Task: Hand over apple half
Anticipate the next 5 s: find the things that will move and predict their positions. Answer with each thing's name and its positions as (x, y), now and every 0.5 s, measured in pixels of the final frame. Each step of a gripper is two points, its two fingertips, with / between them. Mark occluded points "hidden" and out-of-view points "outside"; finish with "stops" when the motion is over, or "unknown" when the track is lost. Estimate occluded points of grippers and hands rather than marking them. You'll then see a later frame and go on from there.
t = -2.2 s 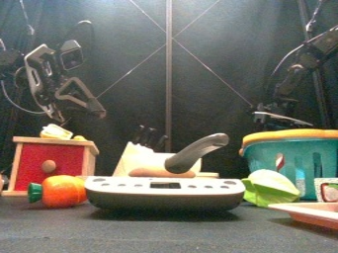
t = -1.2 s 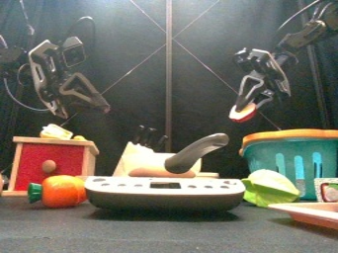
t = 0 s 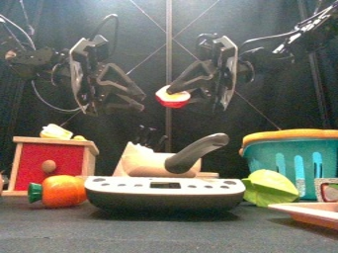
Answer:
red toy apple half: (173, 97) (165, 99) (167, 99) (167, 101) (166, 104) (168, 104) (167, 104) (164, 105) (162, 105) stops
left gripper: (145, 96)/(143, 108) (149, 101)/(150, 115) (149, 94)/(148, 108) (151, 92)/(150, 106) (154, 97)/(152, 110) (153, 98)/(151, 111) (155, 99)/(153, 111) (154, 103)/(153, 114) (157, 103)/(155, 114) stops
right gripper: (167, 91)/(174, 99) (158, 93)/(167, 100) (161, 94)/(169, 101) (161, 96)/(169, 103) (160, 100)/(168, 106) (162, 99)/(170, 106) (160, 99)/(168, 106) (157, 100)/(165, 107) stops

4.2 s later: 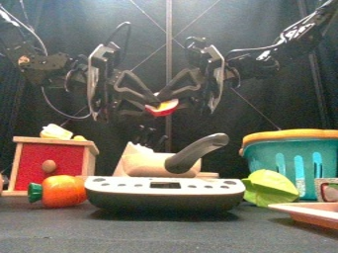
red toy apple half: (162, 105) (161, 105) (161, 105) (164, 101) (169, 96) (172, 80) (174, 61) (172, 63) (171, 65) stops
left gripper: (159, 102)/(156, 114) (158, 102)/(156, 113) (158, 101)/(155, 112) (151, 87)/(150, 101) (140, 64)/(142, 83) (144, 57)/(149, 85) (152, 53)/(161, 91) (156, 53)/(167, 93) (160, 53)/(174, 95) (161, 52)/(177, 94) (160, 50)/(177, 92)
right gripper: (156, 99)/(164, 106) (156, 99)/(163, 106) (155, 99)/(163, 106) (158, 96)/(165, 101) (164, 92)/(169, 93) (168, 77)/(171, 75) (173, 59)/(172, 55) (171, 61)/(171, 57) (169, 62)/(169, 58) stops

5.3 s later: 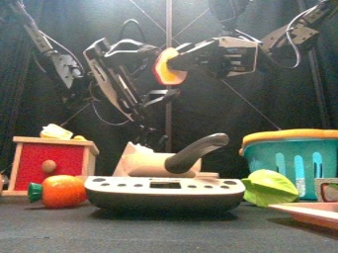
left gripper: (162, 51)/(180, 92) (162, 53)/(179, 90) (163, 55)/(179, 88) (163, 57)/(178, 88) (161, 53)/(178, 85) (162, 53)/(178, 86) (163, 54)/(179, 89) (165, 54)/(179, 90) (165, 52)/(178, 89) (164, 51)/(177, 87) (164, 51)/(177, 86)

